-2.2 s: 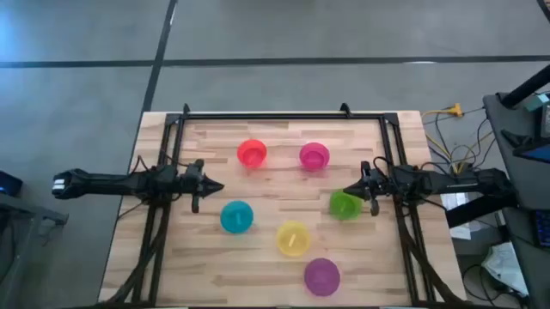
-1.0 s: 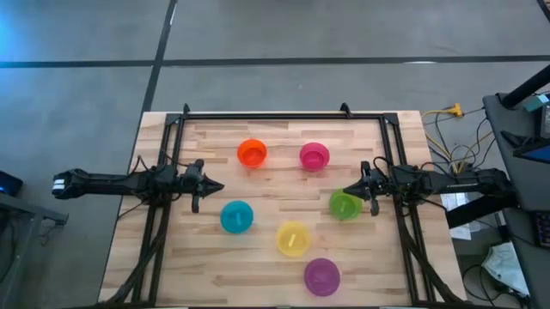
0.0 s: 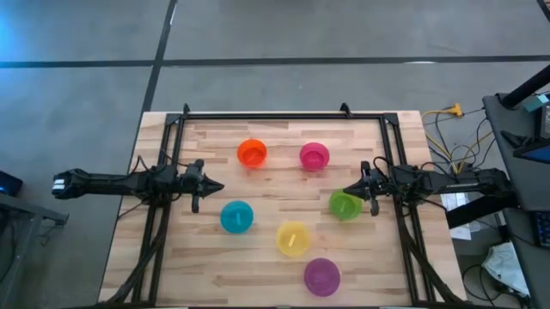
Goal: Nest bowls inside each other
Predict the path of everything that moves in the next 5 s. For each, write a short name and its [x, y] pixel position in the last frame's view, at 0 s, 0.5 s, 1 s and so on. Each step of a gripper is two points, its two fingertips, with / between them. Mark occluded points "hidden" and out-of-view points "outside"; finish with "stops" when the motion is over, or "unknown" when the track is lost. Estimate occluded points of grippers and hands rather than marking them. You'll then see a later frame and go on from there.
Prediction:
robot's right gripper: [343, 190]/[343, 190] [343, 190]/[343, 190] [343, 190]/[343, 190] [343, 190]/[343, 190] [353, 177]/[353, 177] [362, 170]/[362, 170] [354, 154]/[354, 154] [341, 160]/[341, 160] [311, 169]/[311, 169] [317, 185]/[316, 183] [319, 175]/[318, 168]

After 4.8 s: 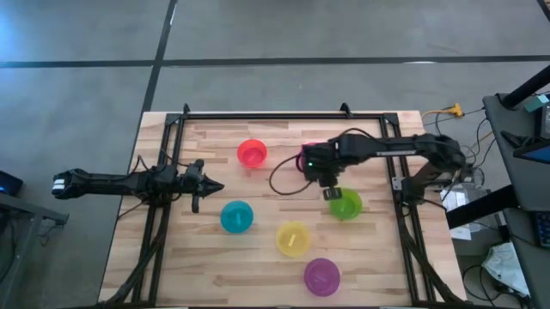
pink bowl: [315, 156] [315, 156] [315, 156] [314, 157] [314, 158] [313, 157] [307, 165] [298, 180] [291, 197] [292, 204] [302, 228]
robot's right gripper: [319, 181]/[318, 176] [313, 161]/[313, 154] [315, 167]/[315, 160] [314, 169]/[314, 163] [313, 169]/[313, 164] [312, 172]/[312, 167] [312, 171]/[312, 171] [300, 192]/[300, 192] [295, 211]/[295, 211] [297, 224]/[297, 224] [307, 250]/[307, 250]

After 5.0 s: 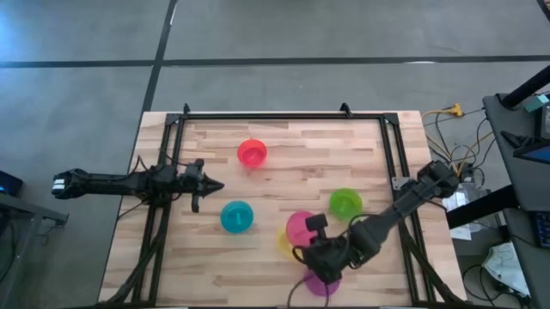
pink bowl: [302, 228] [296, 236] [295, 232] [295, 230] [293, 234] [291, 236] [291, 233] stops
robot's left gripper: [225, 186]/[225, 186] [219, 187]/[219, 187] [236, 196]/[236, 196] [259, 207]/[259, 207] [258, 211]/[258, 211] [257, 213]/[257, 213] stops
robot's right gripper: [307, 250]/[307, 250] [299, 261]/[299, 261] [299, 251]/[299, 251] [300, 250]/[300, 250] [297, 254]/[297, 254] [296, 251]/[296, 251] [296, 245]/[296, 245] [297, 246]/[296, 243] [297, 246]/[295, 242] [298, 247]/[297, 244] [300, 258]/[298, 255]

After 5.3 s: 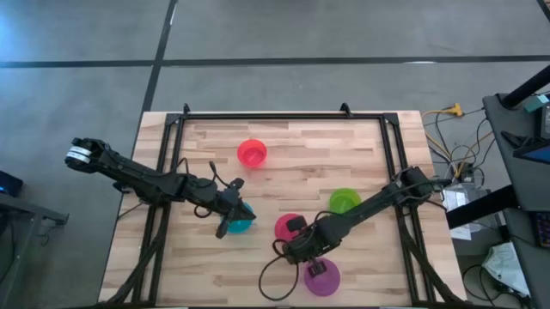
blue bowl: [236, 217] [236, 217] [236, 217] [236, 217] [236, 217] [236, 217] [236, 217] [237, 215] [235, 215] [237, 212] [264, 206]
robot's left gripper: [256, 217]/[256, 217] [256, 217]/[256, 217] [255, 219]/[255, 219] [247, 239]/[247, 239] [250, 228]/[250, 228] [247, 227]/[245, 232] [232, 223]/[231, 231] [235, 226]/[234, 233] [235, 232]/[235, 233] [232, 229]/[232, 229] [264, 224]/[264, 224]
robot's right gripper: [298, 252]/[297, 249] [296, 245]/[295, 242] [308, 237]/[307, 235] [313, 222]/[313, 219] [331, 199]/[332, 195] [337, 200]/[337, 197] [333, 204]/[333, 200] [331, 206]/[331, 202] [331, 206]/[331, 202] [331, 206]/[331, 202] [331, 212]/[331, 208]

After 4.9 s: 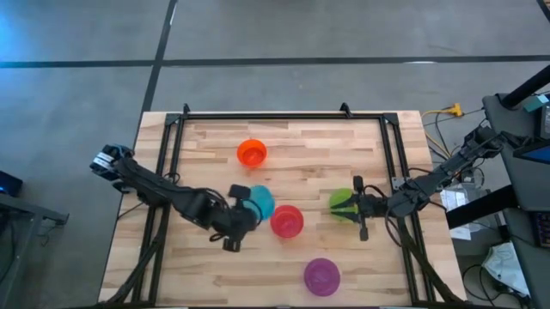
blue bowl: [257, 203] [280, 215] [287, 218] [288, 218] [288, 220] stops
robot's left gripper: [255, 220]/[255, 220] [272, 231]/[272, 231] [279, 230]/[279, 230] [276, 230]/[276, 230] [279, 234]/[279, 234] [277, 233]/[277, 233] [280, 231]/[277, 235] [273, 211]/[270, 217] [258, 182]/[258, 187] [251, 156]/[252, 161] [251, 160]/[252, 165]

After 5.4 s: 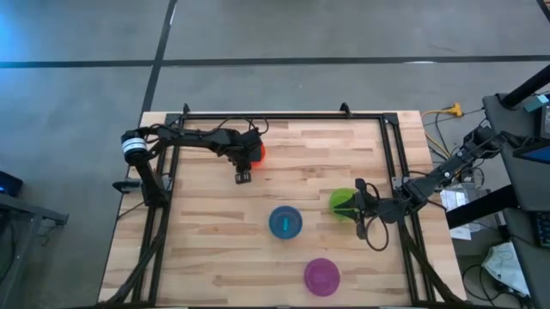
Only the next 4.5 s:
orange bowl: [251, 154] [243, 152] [251, 168] [274, 227] [279, 226] [283, 224] [284, 222] stops
robot's left gripper: [251, 164]/[251, 166] [245, 163]/[245, 163] [252, 184]/[252, 184] [268, 240]/[268, 240] [278, 240]/[278, 240] [276, 232]/[276, 232] stops

